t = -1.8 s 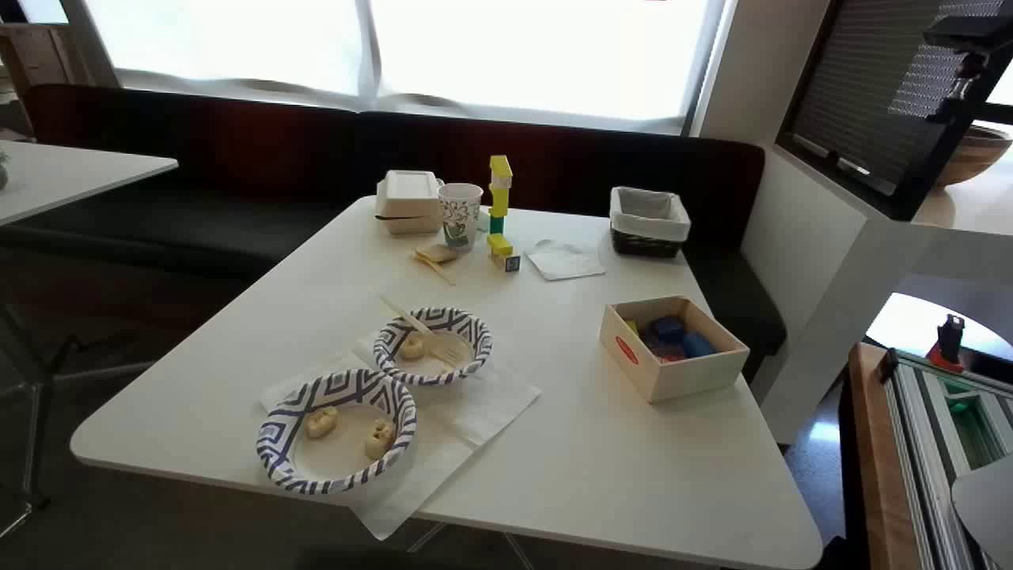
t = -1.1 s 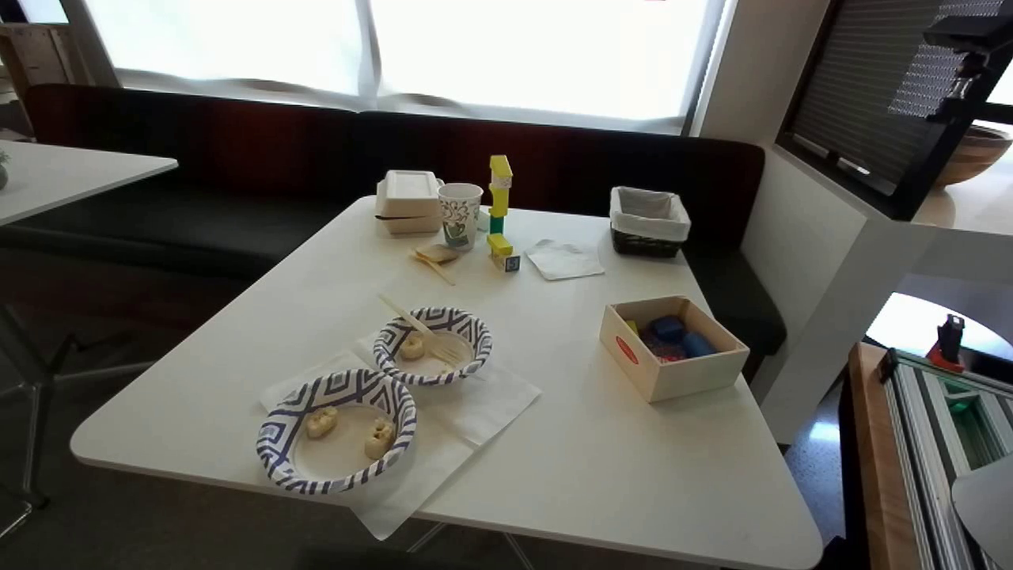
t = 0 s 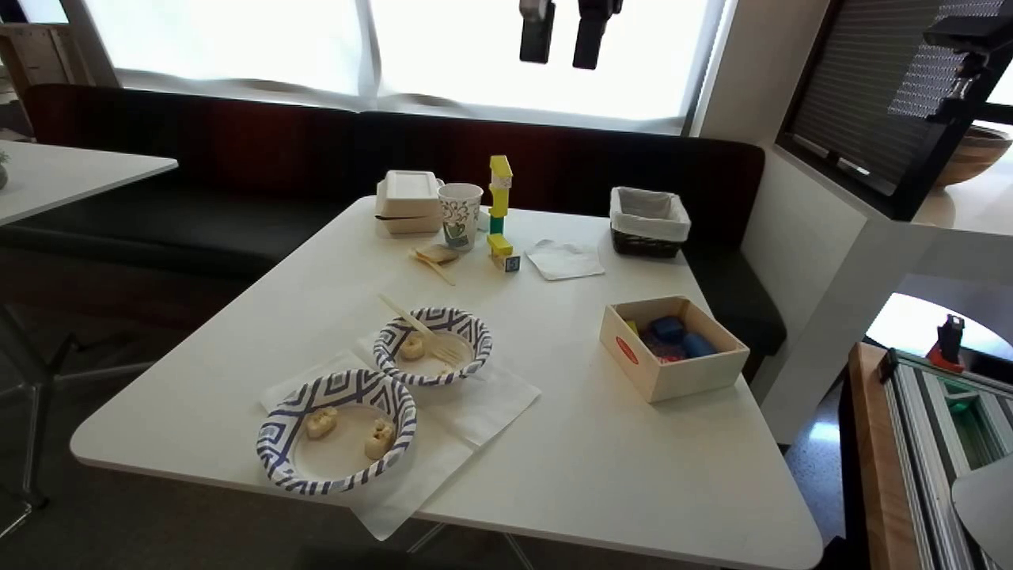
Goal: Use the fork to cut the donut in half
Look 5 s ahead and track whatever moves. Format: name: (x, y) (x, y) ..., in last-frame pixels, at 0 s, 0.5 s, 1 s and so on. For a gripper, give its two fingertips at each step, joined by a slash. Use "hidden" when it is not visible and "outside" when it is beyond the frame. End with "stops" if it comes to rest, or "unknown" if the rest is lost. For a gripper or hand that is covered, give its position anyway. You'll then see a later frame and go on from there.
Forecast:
gripper: (580, 71)/(534, 66) (507, 160)/(457, 178) (480, 219)/(426, 244) (477, 252)/(424, 278) (479, 251)/(427, 278) (466, 282)/(415, 312) (447, 292)/(394, 316) (428, 292)/(384, 310) (412, 300)/(385, 312) (404, 304)/(385, 313) (394, 308)/(387, 311)

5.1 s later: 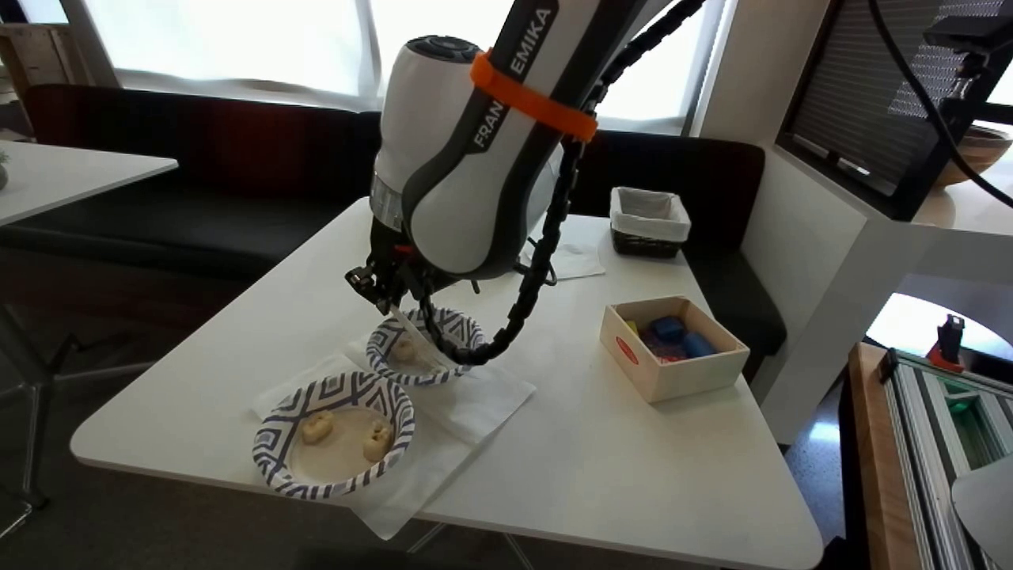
cream plastic fork: (418, 336) (413, 313) (408, 291) (405, 277) (404, 281) (402, 282) (399, 278) (395, 280) (391, 285) stops
gripper: (391, 306)/(385, 309) (369, 265)/(362, 268) (380, 230)/(373, 232) (391, 238)/(383, 240) (398, 244)/(390, 245) (386, 247)/(378, 248) (387, 237)/(379, 238) (389, 245)/(381, 246) (385, 246)/(378, 247) (384, 250)/(376, 251) (381, 254)/(373, 256)

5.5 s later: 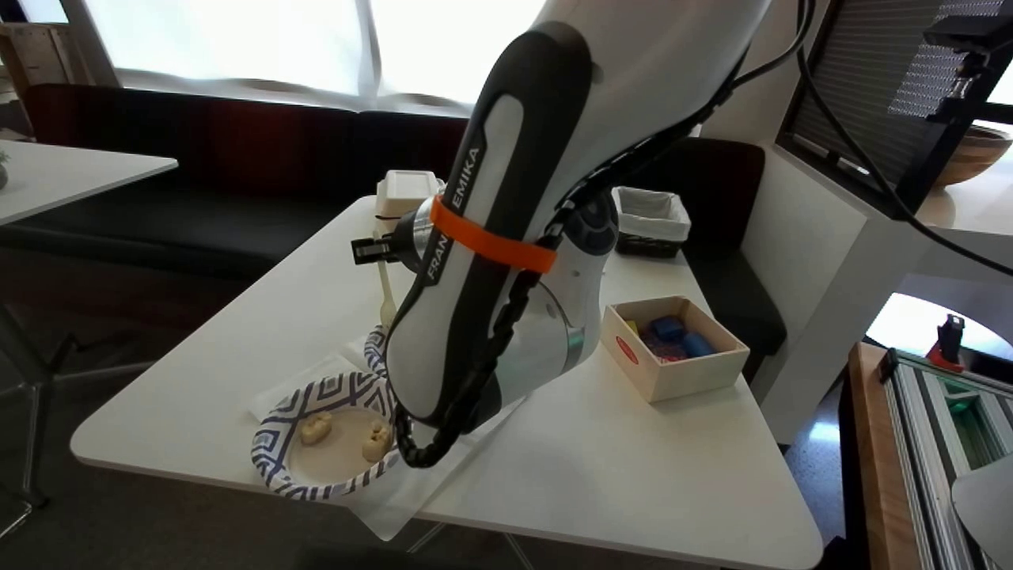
cream plastic fork: (386, 288) (382, 278) (384, 279) (387, 284) (390, 293) (392, 308) (399, 321) (402, 326) (403, 311) (401, 295) (396, 282)
gripper: (379, 252)/(372, 254) (376, 240)/(368, 241) (379, 243)/(371, 244) (380, 248)/(372, 250) (383, 257)/(376, 258) (383, 270)/(376, 272) (387, 287)/(379, 289) (390, 299)/(383, 301) (399, 284)/(392, 285) (399, 268)/(392, 268) (397, 252)/(389, 251)

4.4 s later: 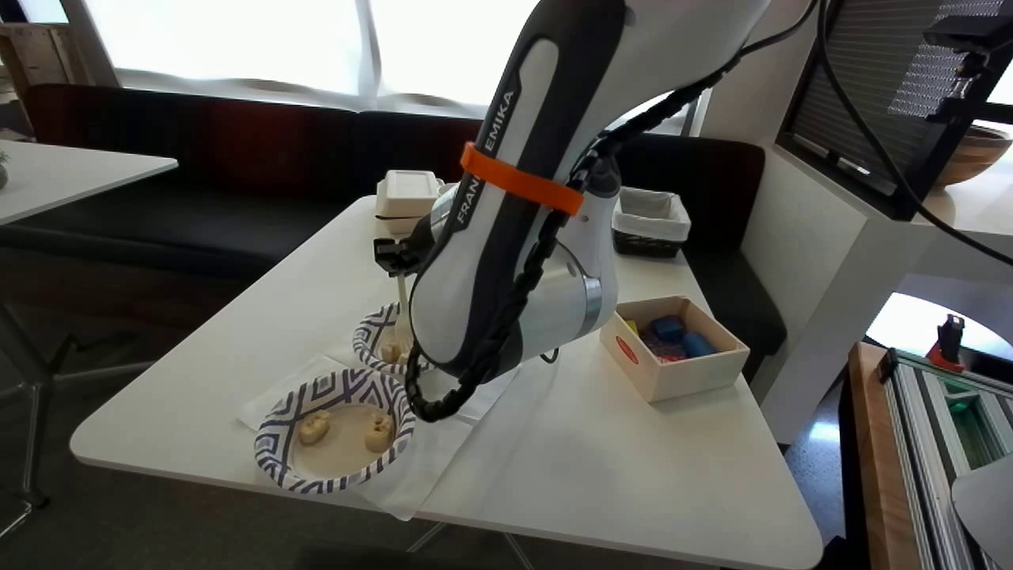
gripper: (400, 271)/(393, 271) (397, 254)/(389, 253) (399, 253)/(391, 252) (408, 257)/(400, 256) (413, 252)/(405, 252) (405, 256)/(398, 255) (402, 256)/(394, 255) (398, 258)/(390, 257) (396, 266)/(388, 266) (390, 279)/(383, 278) (390, 291)/(382, 291)

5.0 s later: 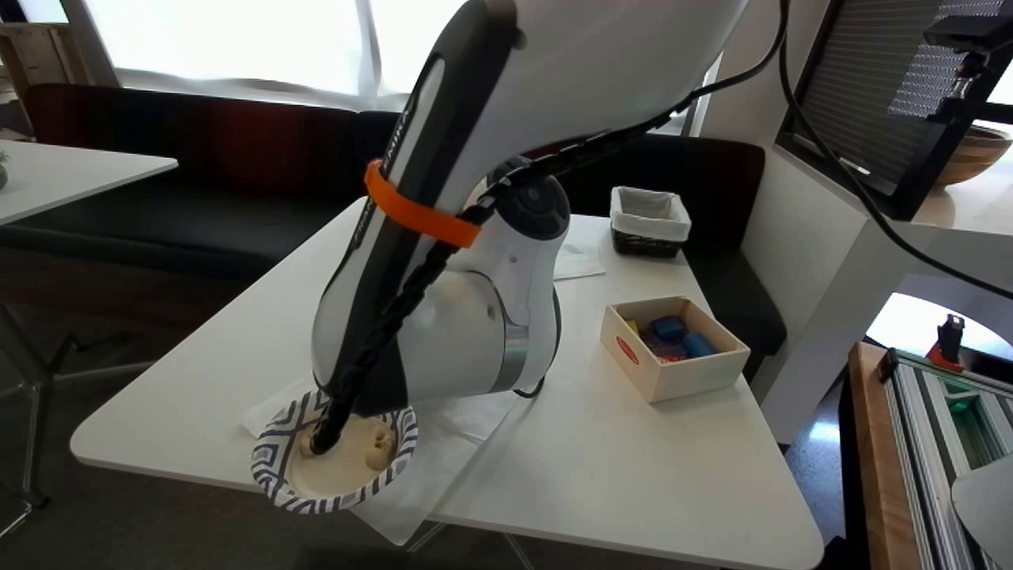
cream plastic fork: hidden hidden hidden hidden (402, 340) (405, 337) (406, 332) (406, 324) (406, 311) stops
blue patterned paper bowl with one donut: hidden (411, 355) (415, 356) (421, 358) (427, 356) stops
large white paper napkin: (386, 432) (386, 440) (389, 443) (394, 445) (400, 446) stops
plain mini donut: hidden hidden (418, 380) (424, 383) (431, 383) (436, 381) stops
gripper: (390, 291)/(382, 291) (388, 305)/(380, 305) (385, 312)/(377, 313) (386, 318)/(378, 319) (393, 321)/(385, 322) (399, 318)/(392, 318) (404, 312)/(396, 312) (405, 297)/(397, 297) (404, 285)/(396, 286) stops

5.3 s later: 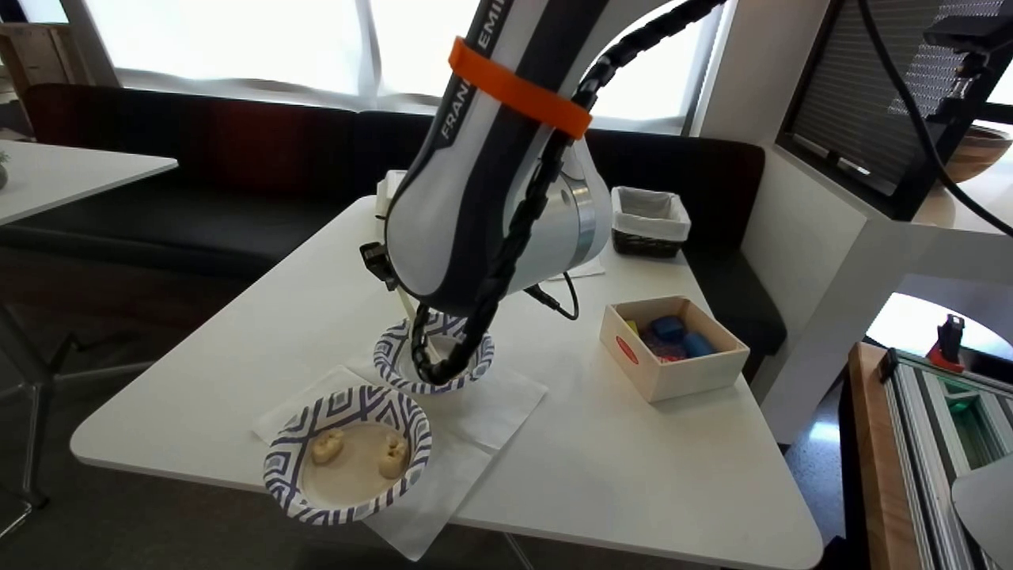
cream plastic fork: (410, 312) (413, 323) (419, 338) (421, 342) (418, 317) (419, 322) (417, 330) (413, 337) hidden hidden (413, 352)
blue patterned paper bowl with one donut: (434, 353) (434, 354) (437, 360) (437, 364) (435, 364) (435, 364) (435, 365) (432, 373) (429, 386) stops
blue patterned paper bowl with two donuts: (347, 456) (346, 456) (344, 459) (340, 462) (340, 462) (340, 462) (339, 463) (331, 470) (317, 482) (310, 488) (310, 488)
large white paper napkin: (404, 443) (404, 444) (404, 448) (404, 451) (404, 451) (404, 451) (403, 452) (397, 460) (390, 471) stops
plain mini donut: (440, 380) (440, 380) (444, 387) (446, 391) (449, 388) (449, 388) (447, 388) (440, 391) hidden hidden (407, 402)
mini donut: (326, 448) (326, 448) (325, 448) (323, 451) (323, 451) (323, 451) (322, 452) (315, 456) (303, 466) stops
mini donut: (393, 459) (392, 459) (390, 462) (386, 465) (386, 466) (386, 466) (385, 467) (379, 476) (364, 491) (358, 497) (358, 497)
gripper: (399, 283)/(391, 285) (401, 293)/(394, 295) (403, 311)/(396, 313) (403, 316)/(396, 318) (403, 281)/(396, 283) (405, 286)/(397, 287) (406, 293)/(399, 295) (401, 305)/(393, 307) (396, 325)/(388, 327) (397, 333)/(389, 335) (410, 312)/(402, 313)

